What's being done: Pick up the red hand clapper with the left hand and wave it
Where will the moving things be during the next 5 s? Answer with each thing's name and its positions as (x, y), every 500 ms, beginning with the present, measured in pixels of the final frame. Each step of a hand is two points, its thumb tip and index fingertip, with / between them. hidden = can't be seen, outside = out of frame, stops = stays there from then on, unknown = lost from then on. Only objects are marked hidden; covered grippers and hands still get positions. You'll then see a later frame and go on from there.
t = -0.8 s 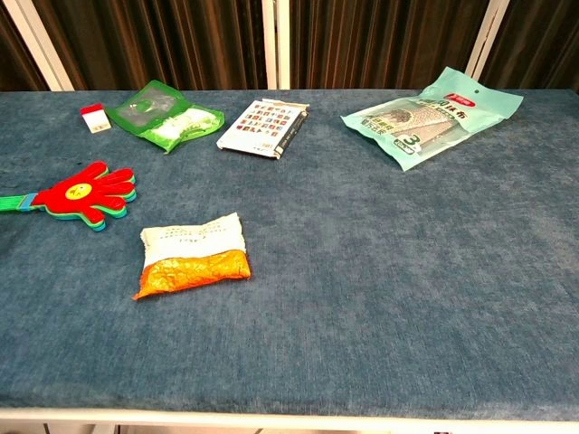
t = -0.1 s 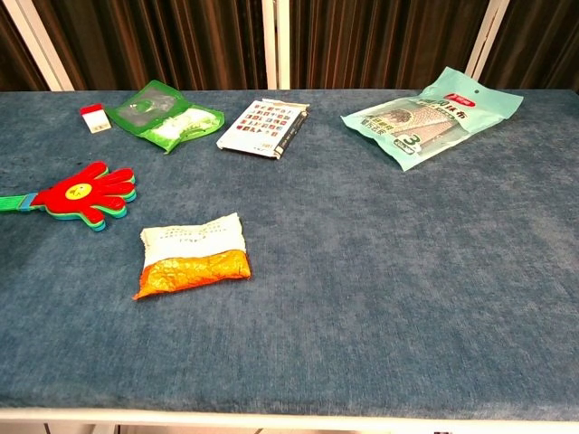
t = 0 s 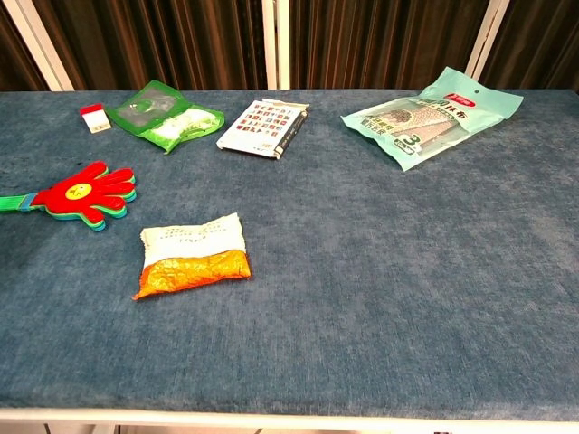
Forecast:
red hand clapper with green handle: (76, 195) (76, 195) (76, 195) (76, 195) (78, 188) (82, 168) (81, 167) (51, 126) (23, 78) (8, 40) hidden
left five-fingered robot hand: outside outside (32, 220)/(53, 157) (40, 210)/(57, 181) (43, 196)/(51, 179) (44, 174)/(51, 159) (42, 172)/(50, 156) (41, 164)/(50, 100) (39, 139)/(35, 69) (12, 93)/(10, 35) outside

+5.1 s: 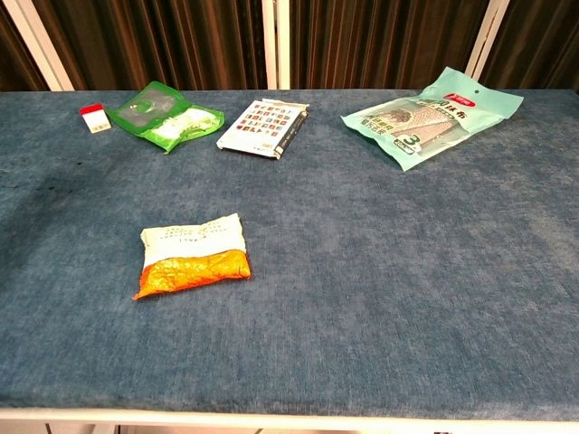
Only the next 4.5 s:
red hand clapper with green handle: hidden (18, 31) (36, 60) hidden hidden (27, 81) (16, 38) (58, 66) (95, 99) (120, 141)
left five-fingered robot hand: outside outside (16, 87)/(9, 59) outside outside (13, 109)/(9, 70) (27, 83)/(19, 38) (30, 78)/(34, 50) (63, 121)/(64, 86) (100, 156)/(110, 114)

